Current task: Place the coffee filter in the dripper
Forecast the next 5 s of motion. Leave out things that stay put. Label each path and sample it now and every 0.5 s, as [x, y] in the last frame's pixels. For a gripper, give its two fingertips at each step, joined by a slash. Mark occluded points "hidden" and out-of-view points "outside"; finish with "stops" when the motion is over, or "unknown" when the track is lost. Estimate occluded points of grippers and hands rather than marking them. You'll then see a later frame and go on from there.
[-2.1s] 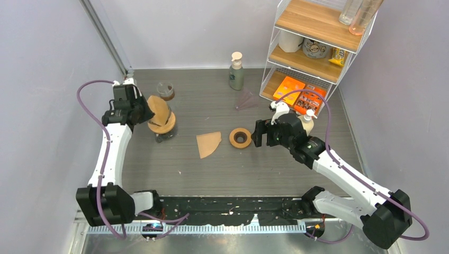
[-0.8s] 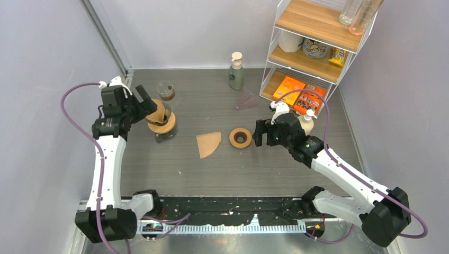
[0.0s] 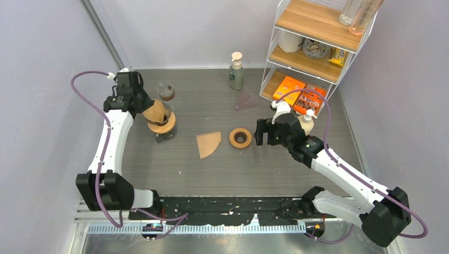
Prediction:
robot's left gripper: [148, 105]/[151, 103] [156, 111]/[158, 110] [157, 113]/[159, 112] [160, 116]/[161, 116] [160, 118]/[161, 118] stops

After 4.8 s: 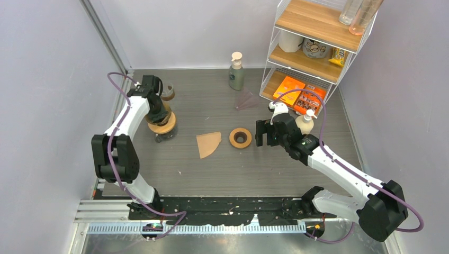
robot's left gripper: [161, 121]/[163, 120] [158, 116]/[160, 115] [149, 110]/[160, 105] [171, 119]/[187, 122] [184, 126]/[197, 130] [184, 126]/[197, 130] [184, 127]/[197, 130] [183, 127]/[197, 130] [189, 131]/[204, 132] [205, 127]/[222, 129] [222, 132]/[237, 134]
robot's right gripper: [256, 136]/[276, 133] [257, 137]/[276, 133] [258, 136]/[278, 133] [259, 133]/[279, 130] [253, 137]/[272, 136] [244, 139]/[261, 138] [242, 140]/[257, 140] [242, 140]/[252, 139] [246, 140]/[253, 139] [248, 144]/[256, 143] [247, 140]/[254, 139]

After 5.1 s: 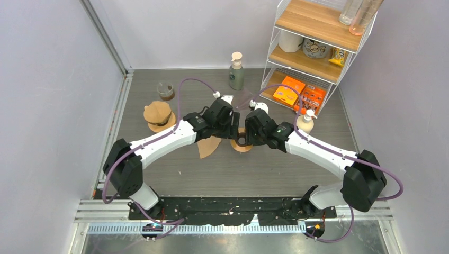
wooden ring dripper holder: [241, 140] [241, 140] [236, 134] [226, 124] [195, 95] [170, 76] [163, 78] [162, 78] [166, 79] stops
robot's left gripper: [224, 133]/[238, 134] [229, 136]/[239, 138] [230, 135]/[237, 136] [222, 127]/[229, 128] [177, 92]/[184, 91] [157, 75]/[163, 73] [153, 83]/[159, 80] [154, 83]/[159, 80] stops
robot's right gripper: [246, 140]/[254, 139] [246, 139]/[253, 139] [244, 138]/[253, 137] [249, 124]/[270, 123] [261, 127]/[282, 126] stops

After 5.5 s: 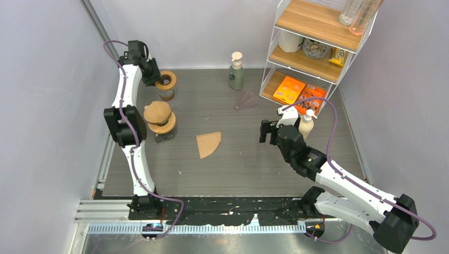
robot's left gripper: [157, 84]/[163, 82] [156, 84]/[162, 82] [155, 86]/[161, 83] [156, 85]/[162, 81] [155, 83]/[160, 79] [156, 87]/[162, 84] [155, 88]/[163, 83] [152, 89]/[167, 80] [152, 89]/[168, 80] [152, 89]/[168, 81] [158, 85]/[175, 78]

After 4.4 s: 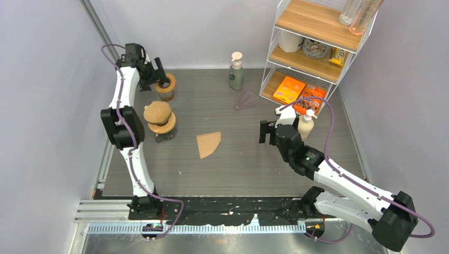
wooden ring dripper holder: [165, 82] [170, 81] [173, 81] [174, 81] [173, 81] [172, 82] [172, 82] hidden [172, 82] stops
robot's left gripper: [152, 89]/[168, 81] [157, 85]/[174, 78] [158, 84]/[175, 78] [157, 82]/[173, 76] [159, 86]/[173, 81] [160, 85]/[171, 82] [152, 75]/[171, 69] [178, 90]/[199, 89] [203, 123]/[222, 124] [210, 132]/[229, 133] [209, 136]/[227, 138]
robot's right gripper: [261, 128]/[283, 126] [264, 126]/[286, 124] [264, 126]/[286, 124] [264, 126]/[286, 124] [265, 126]/[286, 124] [265, 126]/[287, 124] [265, 127]/[286, 125] [261, 129]/[282, 126] [259, 131]/[279, 128] [249, 113]/[269, 110] [240, 95]/[257, 90]

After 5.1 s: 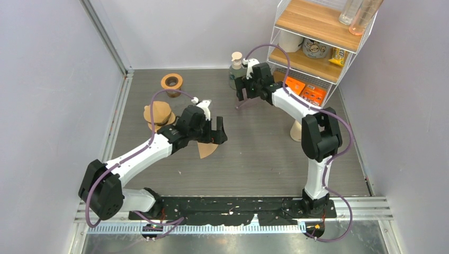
translucent pink cone dripper: [247, 101] [246, 101] [247, 100] [247, 103] [238, 114] [231, 132] [229, 138] [229, 138] [228, 138] [224, 129] [202, 103]
robot's left gripper: [209, 136]/[227, 138] [209, 136]/[227, 138] [210, 137]/[228, 139] [210, 135]/[228, 138] [200, 129]/[218, 132] [197, 128]/[216, 130] [212, 130]/[225, 132] [223, 133]/[225, 133] [223, 133]/[223, 133] [215, 125]/[215, 125] [181, 92]/[181, 92]
robot's right gripper: [238, 95]/[254, 90] [237, 102]/[249, 97] [240, 100]/[242, 99] [244, 106]/[245, 105] [242, 126]/[241, 125] [240, 142]/[239, 141] [240, 146]/[238, 145] [240, 146]/[239, 145] [246, 150]/[230, 135] [241, 140]/[233, 120] [254, 95]/[276, 85]

